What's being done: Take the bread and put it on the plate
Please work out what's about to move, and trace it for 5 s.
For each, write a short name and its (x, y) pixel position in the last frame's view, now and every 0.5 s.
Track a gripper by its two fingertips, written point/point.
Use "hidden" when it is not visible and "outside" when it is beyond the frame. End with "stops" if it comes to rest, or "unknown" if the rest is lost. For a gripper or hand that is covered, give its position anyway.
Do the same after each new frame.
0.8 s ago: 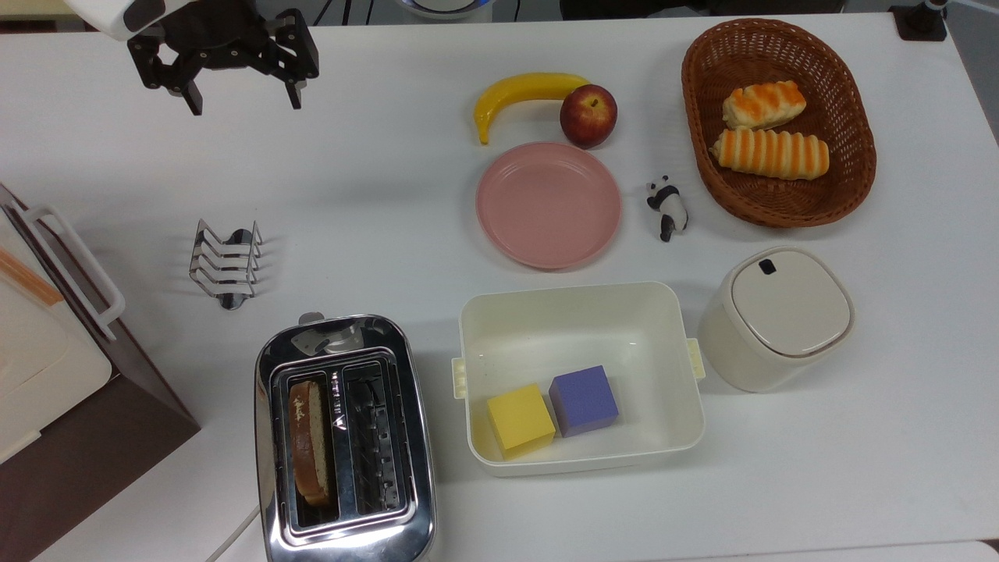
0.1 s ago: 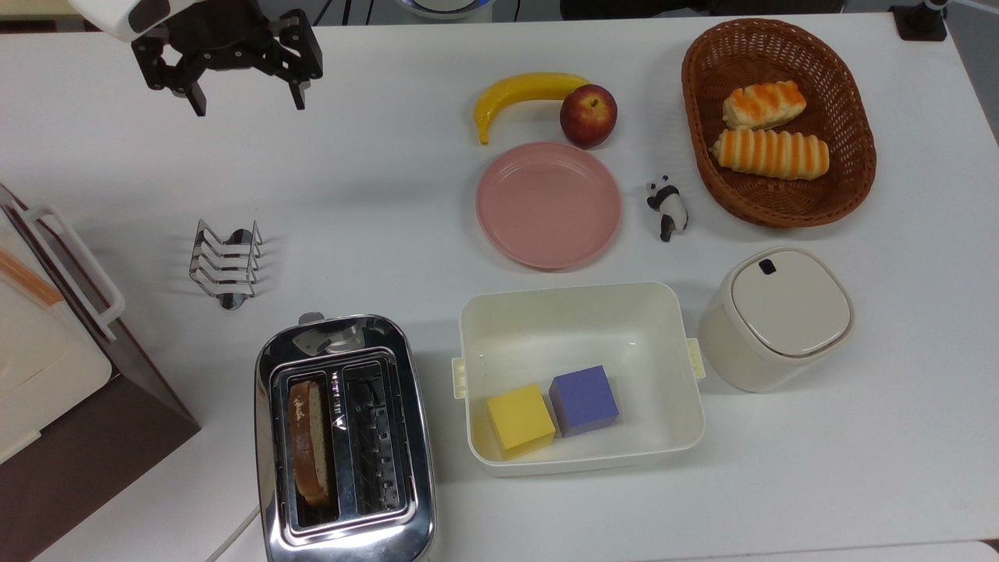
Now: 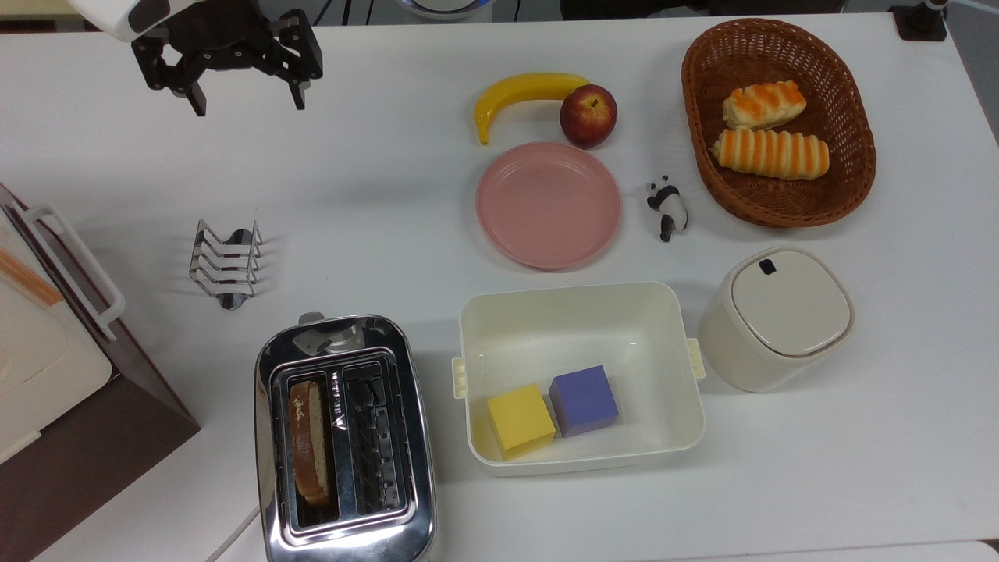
gripper: (208, 111)/(298, 105) (208, 111)/(299, 105) (214, 116)/(304, 110) (222, 121)/(312, 113) (221, 121)/(311, 113) (207, 143)/(301, 142) (223, 247)/(317, 256) (220, 328)/(311, 340) (251, 375)/(338, 385) (298, 398)/(317, 400) (301, 398)/(309, 399)

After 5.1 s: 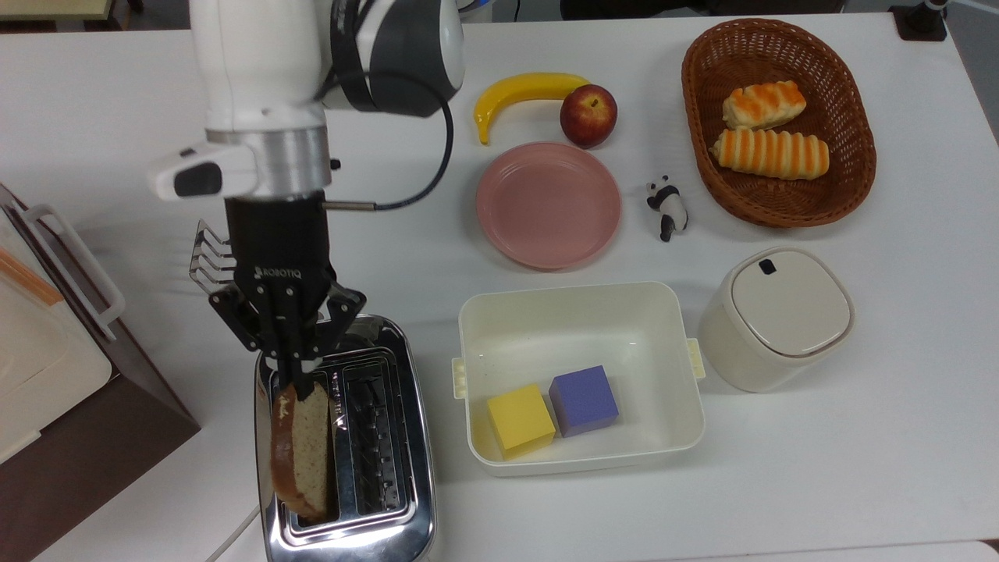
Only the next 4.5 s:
slice of bread: (304, 448) (281, 399) (361, 287) (437, 199) (508, 154) (565, 150) (575, 167) (552, 208) (534, 208) (534, 208)
gripper: (295, 396)/(304, 397) (253, 329)/(261, 330) (334, 232)/(342, 231) (416, 164)/(423, 163) (494, 129)/(500, 127) (564, 131)/(570, 128) (572, 158)/(577, 156) (537, 175)/(580, 157) (450, 184)/(515, 165) (338, 155)/(421, 145)

